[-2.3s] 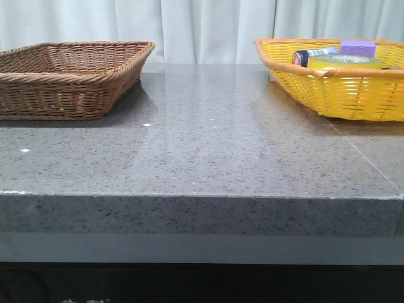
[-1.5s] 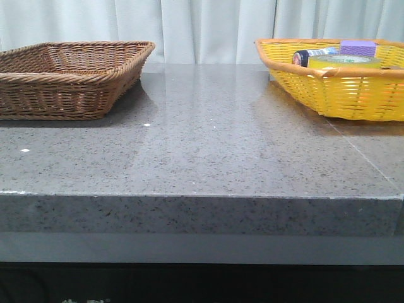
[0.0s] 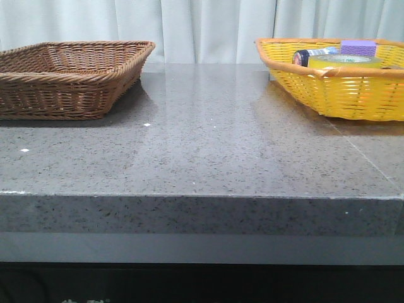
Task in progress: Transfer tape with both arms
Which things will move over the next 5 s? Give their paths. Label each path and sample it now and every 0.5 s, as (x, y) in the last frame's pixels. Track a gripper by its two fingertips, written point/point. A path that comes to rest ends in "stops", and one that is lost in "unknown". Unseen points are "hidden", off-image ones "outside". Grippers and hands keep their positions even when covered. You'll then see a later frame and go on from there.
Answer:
yellow tape roll: (345, 74) (345, 74) (345, 74) (345, 74) (345, 74) (345, 73) (349, 53) (295, 41) (229, 29) (203, 55) (199, 104)
robot's right gripper: outside outside outside outside (368, 28)/(401, 36) (357, 66)/(383, 72) (365, 57)/(378, 59) outside outside (215, 54)/(228, 52) (215, 90)/(227, 87)

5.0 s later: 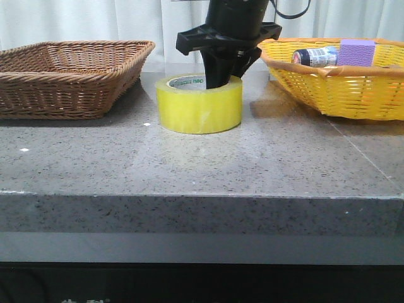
yellow tape roll: (199, 104) (199, 104) (199, 104) (199, 104) (199, 104) (199, 104) (199, 104) (199, 104) (199, 104) (199, 104) (199, 91)
robot's left gripper: outside outside outside outside outside outside outside (165, 10)/(174, 24) (201, 68)/(206, 85) (201, 110)/(204, 127) (200, 116)/(202, 122)
robot's right gripper: (215, 90)/(227, 87) (210, 1)/(233, 2) outside outside outside stops

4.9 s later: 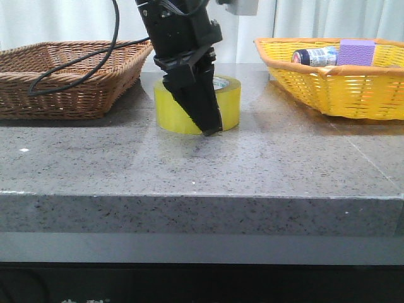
yellow tape roll: (198, 104) (205, 41) (141, 36) (76, 32) (41, 37) (51, 55) (55, 73) stops
robot's left gripper: (200, 116)/(201, 123) (213, 56)/(218, 60) outside/(179, 4) outside/(94, 1) (61, 49)/(73, 51) (72, 59)/(84, 60) (67, 67)/(95, 69) (60, 5)/(92, 4) outside outside outside

